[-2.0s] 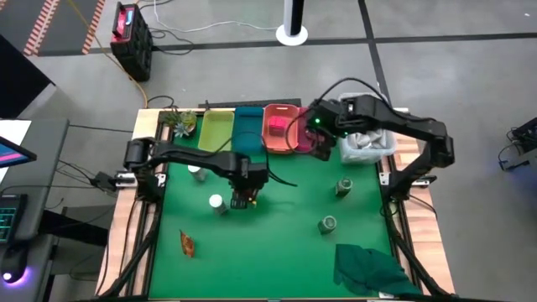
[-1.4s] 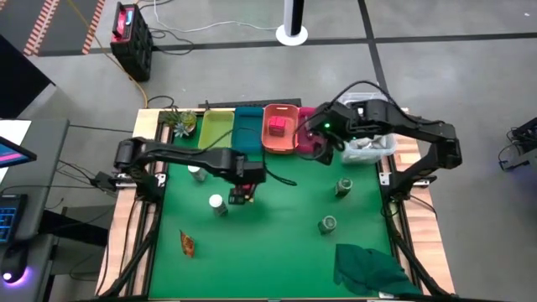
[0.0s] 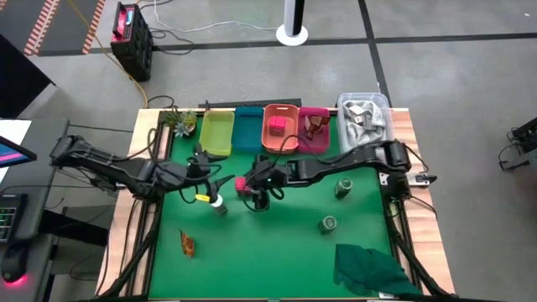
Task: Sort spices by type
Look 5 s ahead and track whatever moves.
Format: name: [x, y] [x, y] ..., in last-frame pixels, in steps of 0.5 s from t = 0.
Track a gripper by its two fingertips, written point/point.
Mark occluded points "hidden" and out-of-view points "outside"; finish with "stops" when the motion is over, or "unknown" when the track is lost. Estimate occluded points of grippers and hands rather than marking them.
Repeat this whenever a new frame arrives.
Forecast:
pink spice box: [243, 185] [243, 185] [243, 185] [243, 184] [244, 181] [259, 155] [273, 137] stops
robot's left gripper: [228, 158]/[234, 175] [226, 160]/[233, 177] [222, 158]/[228, 175] [221, 162]/[227, 178] [221, 162]/[227, 179] [222, 164]/[227, 181] [222, 163]/[228, 180] [222, 163]/[228, 180] [222, 163]/[228, 180] [222, 163]/[228, 180] [224, 172]/[227, 189]
robot's right gripper: [243, 195]/[244, 177] [239, 190]/[241, 170] [240, 194]/[242, 175] [238, 196]/[239, 177] [240, 186]/[241, 174] [254, 159]/[256, 146] [272, 135]/[276, 124] [272, 136]/[277, 125] [273, 139]/[278, 127] [272, 141]/[278, 127] [269, 173]/[271, 157]

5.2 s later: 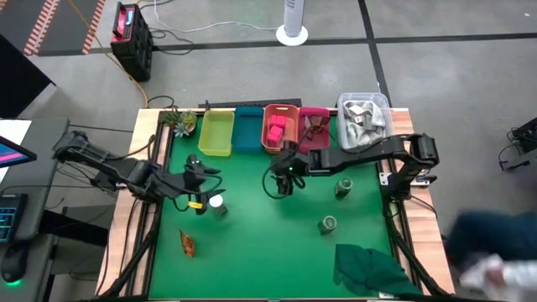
white-capped spice jar: hidden hidden hidden hidden hidden hidden [216, 143] [220, 129] [221, 121] stops
robot's left gripper: [221, 173]/[225, 189] [199, 165]/[203, 181] [195, 161]/[197, 176] [196, 161]/[199, 175] [195, 162]/[196, 177] [196, 164]/[196, 174] [207, 146]/[209, 157] [216, 126]/[218, 136] [212, 121]/[214, 130] [209, 114]/[213, 127] [214, 138]/[218, 154]
robot's right gripper: [271, 176]/[273, 160] [265, 194]/[267, 177] [260, 205]/[261, 186] [261, 206]/[262, 187] [261, 207]/[262, 188] [261, 207]/[261, 188] [260, 206]/[261, 187] [261, 207]/[261, 188] [263, 212]/[263, 194] [263, 212]/[263, 194] [266, 206]/[268, 188]

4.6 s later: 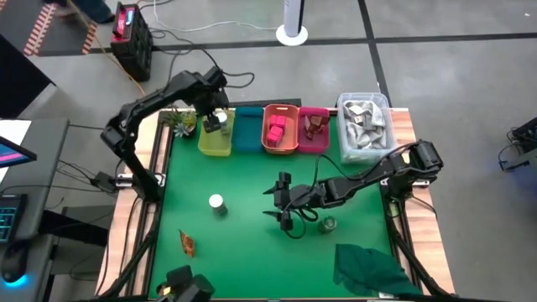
white-capped spice jar: [218, 205] [218, 205] hidden hidden hidden hidden hidden [222, 159] [218, 137] [217, 138] hidden
robot's left gripper: [209, 111]/[213, 125] [213, 150]/[218, 166] [219, 185]/[225, 200] [220, 187]/[227, 202] [216, 192]/[223, 207] [216, 196]/[222, 209] [220, 188]/[224, 197] [219, 153]/[224, 162] [209, 129]/[215, 137] [214, 134]/[218, 142] [214, 131]/[221, 144]
robot's right gripper: [263, 212]/[263, 194] [268, 205]/[269, 188] [269, 199]/[272, 182] [268, 202]/[271, 184] [268, 204]/[270, 186] [268, 204]/[270, 186] [267, 204]/[270, 186] [266, 206]/[268, 188] stops

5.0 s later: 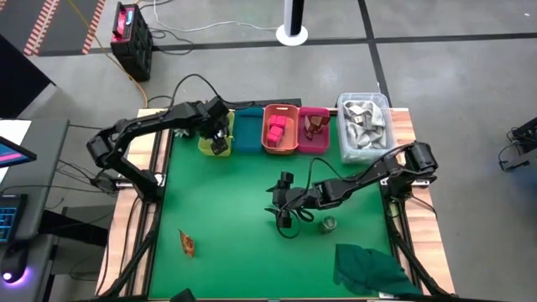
green-capped spice jar: hidden hidden hidden hidden hidden hidden [270, 154] [257, 138] [252, 130] stops
robot's left gripper: [214, 131]/[221, 144] [226, 126]/[231, 142] [243, 166]/[245, 186] [238, 171]/[240, 190] [236, 172]/[238, 191] [242, 177]/[242, 197] [231, 160]/[235, 180] [216, 145]/[223, 163] stops
robot's right gripper: [265, 209]/[266, 191] [281, 197]/[283, 179] [331, 188]/[326, 171] [345, 193]/[338, 177] [346, 193]/[341, 178] [334, 188]/[331, 177] [293, 161]/[293, 149] [253, 139]/[253, 128] [255, 129]/[255, 119] [258, 133]/[257, 123] [253, 132]/[252, 121]

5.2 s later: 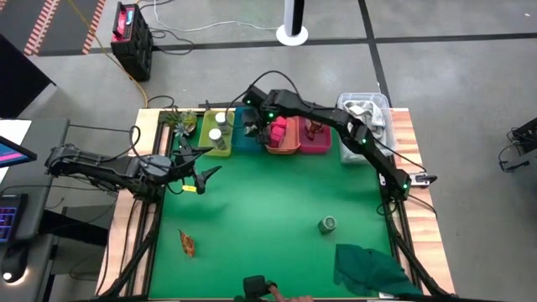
robot's right gripper: [253, 133]/[252, 121] [254, 135]/[253, 123] [251, 136]/[250, 120] [259, 135]/[259, 120] [259, 136]/[259, 121] [258, 135]/[258, 126] [255, 130]/[255, 120] [256, 133]/[256, 122] [259, 135]/[259, 123] [261, 131]/[261, 118] [271, 180]/[268, 164]

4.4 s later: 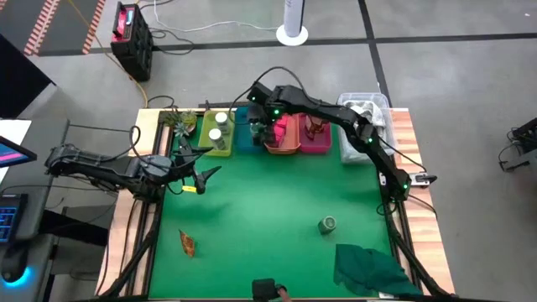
green-capped spice jar: [327, 225] hidden hidden hidden hidden hidden hidden [278, 180] [274, 178] [270, 176] [268, 176]
robot's left gripper: [214, 149]/[221, 165] [213, 150]/[220, 167] [214, 152]/[221, 169] [214, 152]/[221, 169] [214, 151]/[221, 168] [214, 151]/[221, 168] [214, 151]/[221, 168] [218, 152]/[225, 169] [245, 163]/[249, 180] [265, 167]/[269, 184] [270, 169]/[273, 183]
robot's right gripper: [258, 133]/[258, 120] [270, 171]/[267, 157] [284, 202]/[283, 186] [314, 221]/[315, 204] [320, 232]/[321, 211] [329, 232]/[330, 213] [320, 228]/[319, 216] [289, 198]/[289, 186] [278, 181]/[278, 169] [274, 179]/[273, 167] [273, 185]/[272, 172]

